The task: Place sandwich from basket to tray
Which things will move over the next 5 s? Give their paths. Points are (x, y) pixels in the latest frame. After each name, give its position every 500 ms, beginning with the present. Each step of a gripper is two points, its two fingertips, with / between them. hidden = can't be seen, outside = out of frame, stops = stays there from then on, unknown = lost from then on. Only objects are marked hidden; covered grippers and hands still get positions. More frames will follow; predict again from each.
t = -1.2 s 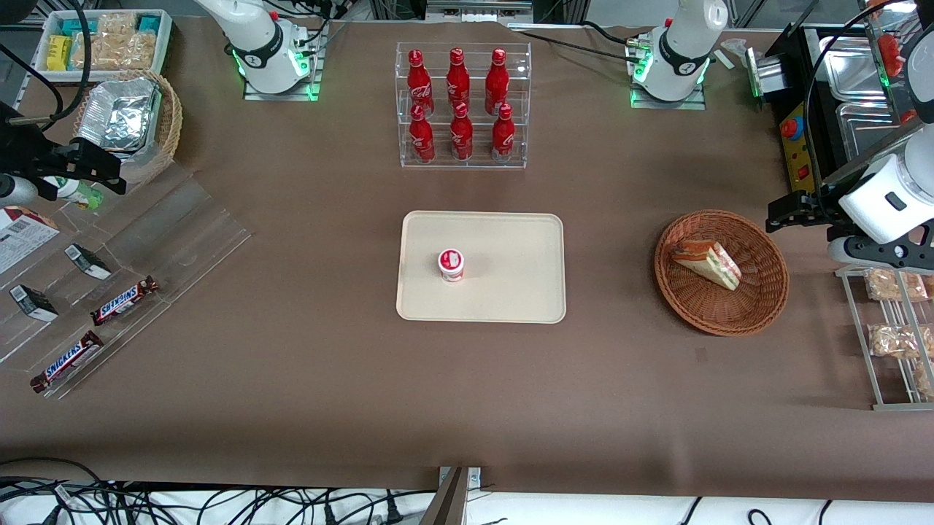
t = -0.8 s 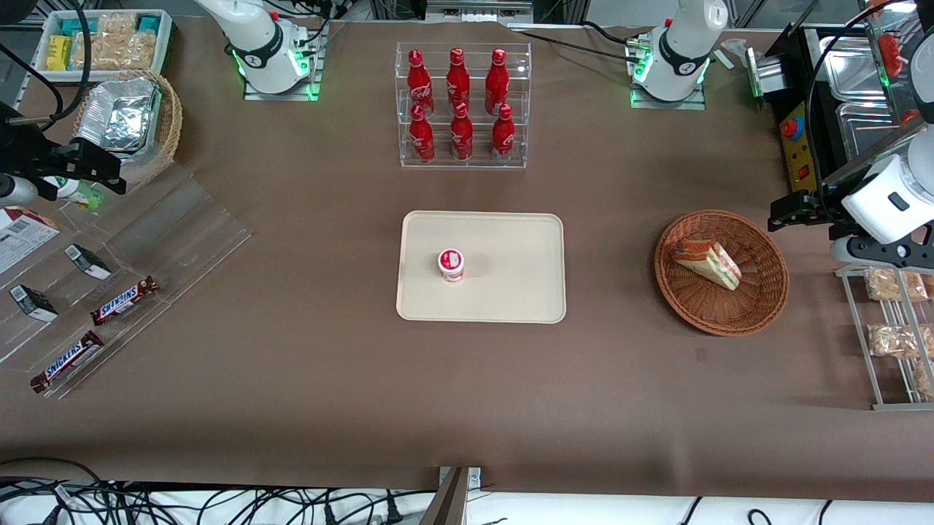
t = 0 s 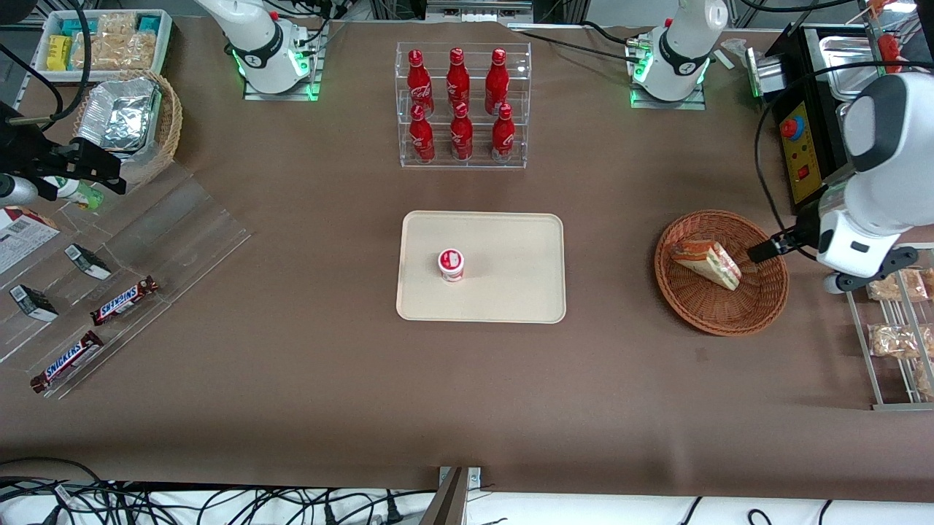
wrapped triangular sandwich: (708, 262) (708, 262) (708, 262) (708, 262) (708, 262) (710, 262) (715, 261) (732, 258) (716, 250) (678, 242) (613, 238)
gripper: (753, 255)/(797, 236) (726, 261)/(754, 232) (714, 268)/(735, 237) (706, 279)/(723, 248) (700, 278)/(716, 247) (701, 270)/(709, 254) (711, 261)/(716, 253) (730, 256)/(737, 250) (736, 243)/(744, 238) (673, 231)/(683, 230) (607, 224)/(616, 225)

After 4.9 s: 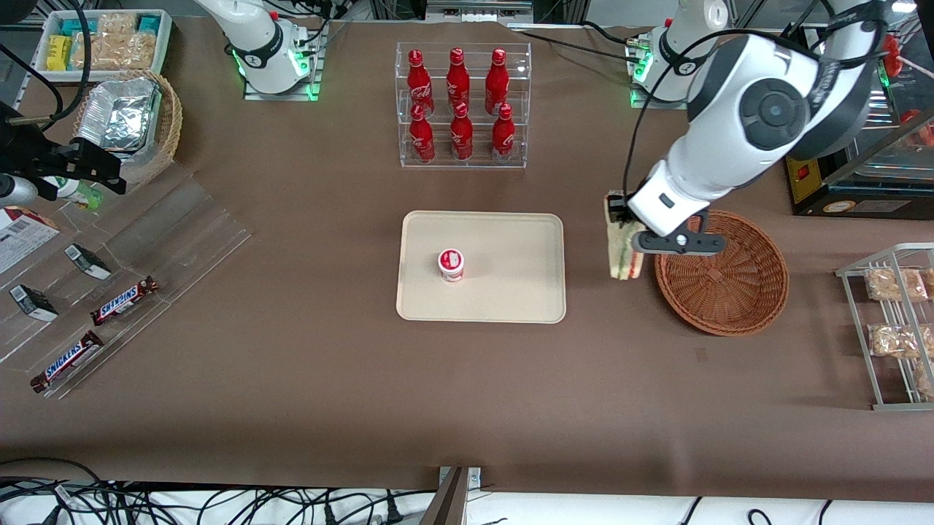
wrapped triangular sandwich: (625, 236) (568, 248) (536, 258) (528, 261) stops
gripper: (618, 224)/(628, 225) (557, 232)/(566, 233) (531, 247)/(539, 247) (524, 250)/(532, 250) (521, 250)/(536, 251) (510, 257)/(550, 258) (548, 273)/(592, 267) (613, 288)/(660, 273) (664, 282)/(712, 264) (714, 249)/(766, 235) (772, 205)/(830, 204)

